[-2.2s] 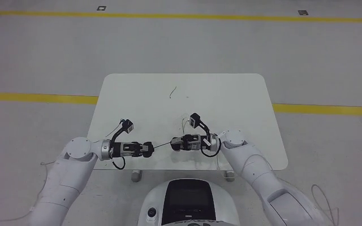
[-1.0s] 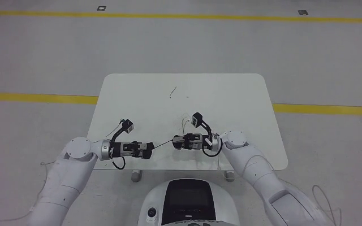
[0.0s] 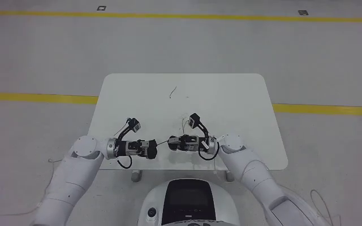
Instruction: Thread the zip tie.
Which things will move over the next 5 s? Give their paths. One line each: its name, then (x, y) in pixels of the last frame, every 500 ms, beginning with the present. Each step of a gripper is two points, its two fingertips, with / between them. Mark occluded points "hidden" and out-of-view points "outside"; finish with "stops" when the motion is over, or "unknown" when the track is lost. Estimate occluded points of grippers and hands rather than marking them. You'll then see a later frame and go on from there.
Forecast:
robot's left gripper: (156, 152)/(154, 143) (158, 151)/(156, 141) (159, 149)/(153, 137) (160, 149)/(155, 137) (161, 147)/(157, 137) (163, 144)/(161, 139) (163, 144)/(163, 142) stops
robot's right gripper: (167, 141)/(167, 141) (166, 139)/(166, 139) (165, 140)/(165, 140) (163, 140)/(163, 140) (164, 140)/(164, 140) (164, 142)/(164, 142) (165, 143)/(165, 143) (164, 144)/(164, 144) (163, 145)/(163, 145) (167, 138)/(167, 147) (172, 134)/(171, 148)

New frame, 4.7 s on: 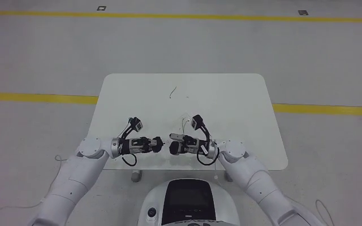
black zip tie: (154, 145) (152, 141) (150, 137) (148, 134) stops
robot's left gripper: (162, 143)/(162, 143) (162, 139)/(162, 139) (157, 135)/(157, 135) (156, 132)/(156, 132) stops
robot's right gripper: (171, 134)/(170, 148) (172, 134)/(171, 148) (172, 134)/(171, 148) (172, 134)/(171, 148) (172, 134)/(171, 148) (172, 134)/(171, 148) (172, 134)/(171, 148) (167, 128)/(179, 137) (164, 128)/(180, 136) (165, 116)/(188, 121) (164, 113)/(188, 119)

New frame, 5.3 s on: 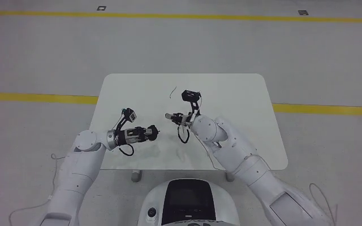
robot's right gripper: (164, 115)/(189, 118) (167, 113)/(194, 113) (167, 118)/(194, 116) (166, 120)/(193, 118) (165, 125)/(192, 121) (164, 124)/(191, 121) (167, 122)/(191, 120) (178, 123)/(186, 122) (182, 125)/(184, 125) stops

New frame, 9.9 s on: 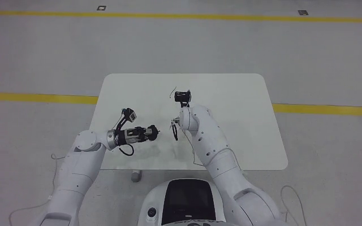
black zip tie: hidden (180, 110) (177, 110) (174, 114) (171, 118) (167, 121) (163, 122) (162, 121) (161, 121) (161, 122) (160, 124)
robot's right gripper: (181, 121)/(182, 121) (180, 110)/(180, 110) (176, 111)/(176, 112) (175, 115)/(175, 115) (172, 117)/(172, 117) (164, 123)/(165, 123) (163, 123)/(163, 123) (162, 120)/(163, 120) (162, 120)/(163, 120) (161, 121)/(162, 120) (159, 124)/(160, 123)

